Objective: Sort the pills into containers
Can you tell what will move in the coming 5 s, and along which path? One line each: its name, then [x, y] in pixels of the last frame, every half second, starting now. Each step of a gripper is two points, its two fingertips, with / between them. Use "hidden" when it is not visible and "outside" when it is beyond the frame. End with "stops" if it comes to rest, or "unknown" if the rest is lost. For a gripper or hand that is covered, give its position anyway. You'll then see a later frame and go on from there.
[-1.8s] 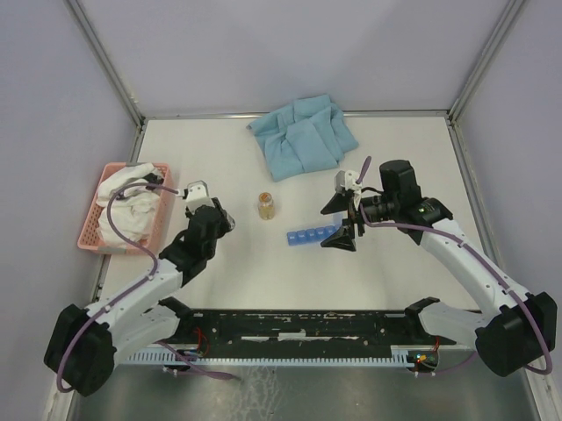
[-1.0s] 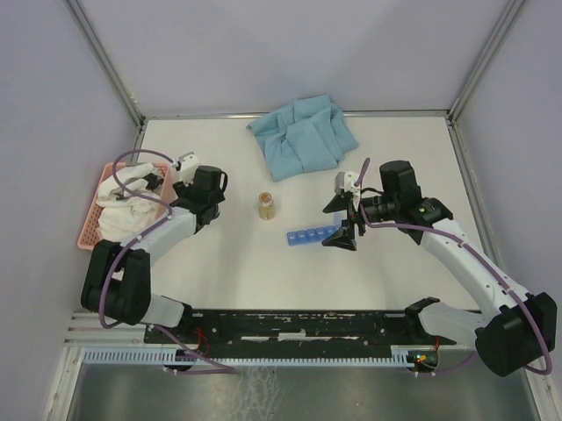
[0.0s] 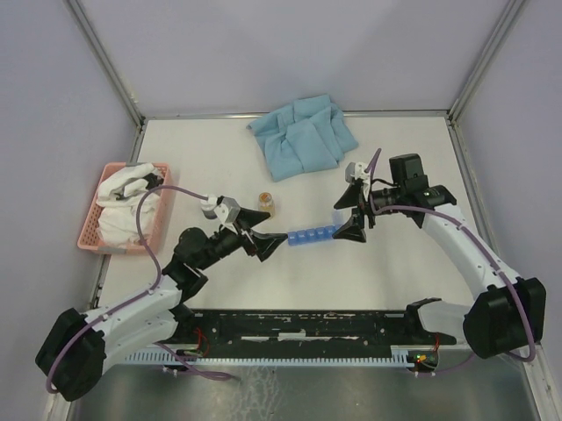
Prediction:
robot's left gripper: [270, 214]/[286, 233] [288, 219]/[301, 246] [298, 221]/[307, 249] [301, 223]/[307, 248] [297, 225]/[304, 249] [298, 229]/[304, 249] [300, 230]/[304, 242] stops
robot's right gripper: [333, 235]/[334, 208] [336, 220]/[337, 193] [335, 204]/[341, 184] [341, 203]/[347, 193] [341, 205]/[347, 197] [342, 207]/[346, 203] [342, 208]/[346, 204] [344, 205]/[344, 204] [340, 210]/[340, 210] [337, 213]/[337, 213] [343, 216]/[343, 216]

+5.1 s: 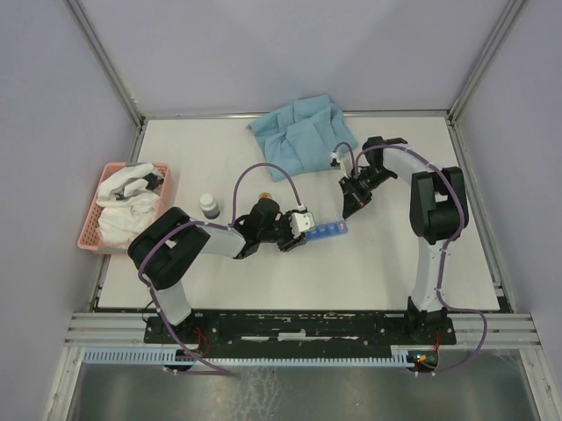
robot's right gripper: [343, 217]/[343, 217] [341, 222]/[341, 222] [343, 219]/[343, 219] [342, 223]/[342, 223] [342, 228]/[342, 228] [341, 225]/[341, 225] [342, 225]/[342, 225] [343, 227]/[343, 227] [342, 219]/[342, 219] [340, 228]/[340, 228] [343, 221]/[343, 221]

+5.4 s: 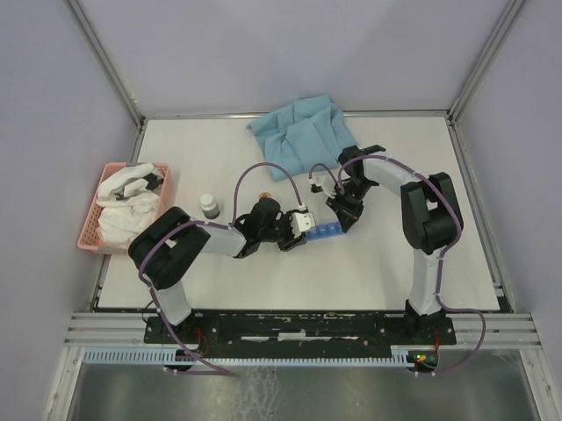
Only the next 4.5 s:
robot's left gripper: [303, 230]/[306, 242] [303, 227]/[308, 243] [299, 205]/[312, 230] [257, 180]/[276, 199] [224, 164]/[244, 180] [220, 168]/[240, 183] [217, 172]/[237, 188] stops
robot's right gripper: [344, 231]/[344, 231] [348, 211]/[348, 211] [354, 199]/[356, 196] [370, 182]/[393, 157] [391, 157]/[425, 134] [396, 157]/[431, 140] [397, 159]/[431, 142] stops

